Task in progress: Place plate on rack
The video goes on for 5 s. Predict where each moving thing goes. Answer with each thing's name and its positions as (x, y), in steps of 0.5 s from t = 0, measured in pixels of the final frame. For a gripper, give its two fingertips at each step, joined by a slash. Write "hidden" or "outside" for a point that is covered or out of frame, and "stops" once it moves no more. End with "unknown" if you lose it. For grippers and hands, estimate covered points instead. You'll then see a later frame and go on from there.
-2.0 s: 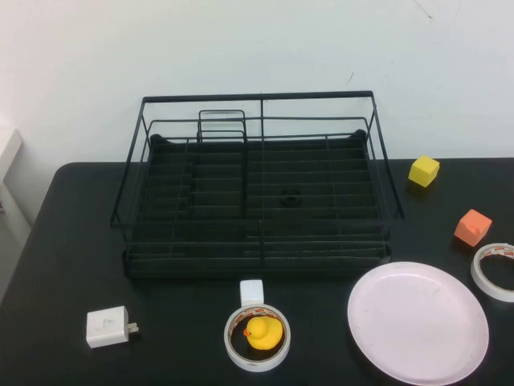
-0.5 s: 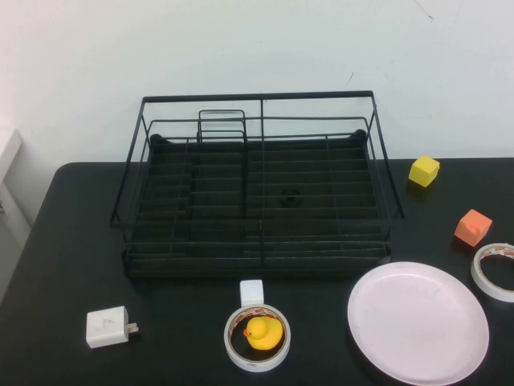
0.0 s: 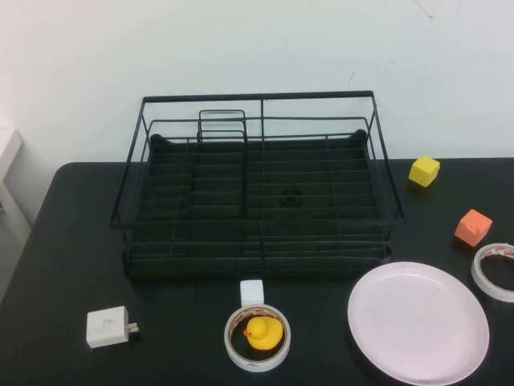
pale pink plate: (418, 323) (418, 323) (418, 323) (418, 323) (418, 323) (418, 323) (410, 321) (398, 316) (386, 312) (365, 305) (309, 313)
robot's left gripper: outside outside outside outside outside outside outside outside (65, 366)/(65, 366) (138, 357)/(136, 347) (152, 353)/(159, 337)
robot's right gripper: outside outside outside outside outside (480, 336)/(505, 340) (462, 347)/(485, 349) (466, 355)/(469, 355) (444, 332)/(445, 332) (444, 271)/(444, 270) (378, 271)/(378, 271)

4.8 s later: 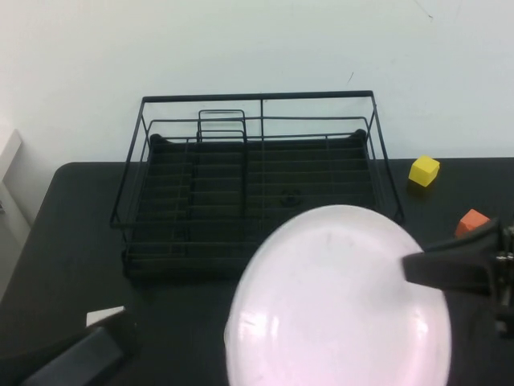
pale pink plate: (338, 321) (266, 301) (219, 299) (199, 285) (179, 199) (178, 112) (195, 81) (217, 107) (226, 128) (220, 142) (222, 128)
robot's left gripper: (140, 349)/(141, 329) (152, 348)/(169, 347) (147, 333)/(167, 334) (147, 326)/(155, 327) (141, 303)/(146, 305) (120, 103)/(129, 106) (152, 64)/(159, 70) (201, 81)/(205, 88) (216, 105)/(219, 112) (216, 123)/(218, 129) (198, 61)/(201, 68)
robot's right gripper: (410, 287)/(410, 287) (331, 258)/(331, 258) (283, 257)/(283, 257) (273, 245)/(273, 244) (248, 231)/(254, 197) (378, 126)/(379, 114) (469, 255)/(469, 254) (507, 364)/(508, 363) (511, 380)/(511, 380) stops

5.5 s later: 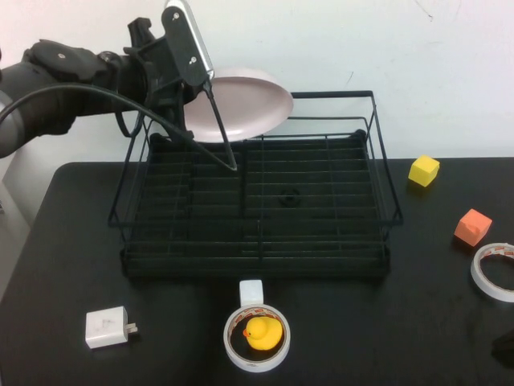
pale pink plate: (226, 106) (214, 142) (211, 151) (211, 148) (216, 119) (214, 133) (217, 138) (219, 143) stops
robot's left gripper: (216, 80)/(219, 87) (206, 120)/(208, 127) (205, 129)/(208, 135) (205, 122)/(207, 128) (209, 93)/(212, 100) (209, 110)/(212, 116) (204, 100)/(213, 116) (170, 46)/(188, 69) outside (127, 47)/(128, 47) (140, 287)/(140, 288)
robot's right gripper: (507, 381)/(507, 380) (507, 381)/(507, 380) (507, 381)/(507, 380) (506, 380)/(506, 379) (505, 379)/(505, 379) (505, 379)/(505, 379) outside (501, 369)/(501, 369) (510, 298)/(510, 297) outside outside

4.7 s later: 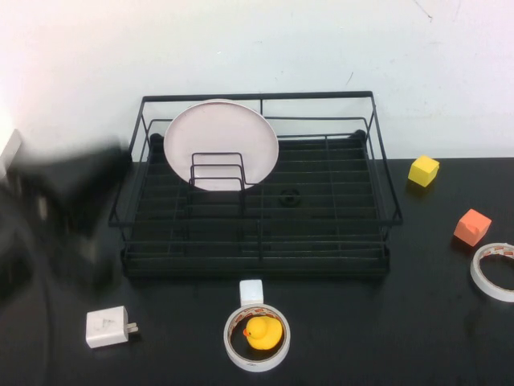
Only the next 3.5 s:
robot's left gripper: (140, 148)/(141, 148) (124, 325)/(124, 325) (23, 294)/(23, 294) (23, 294)/(23, 294) outside outside outside outside

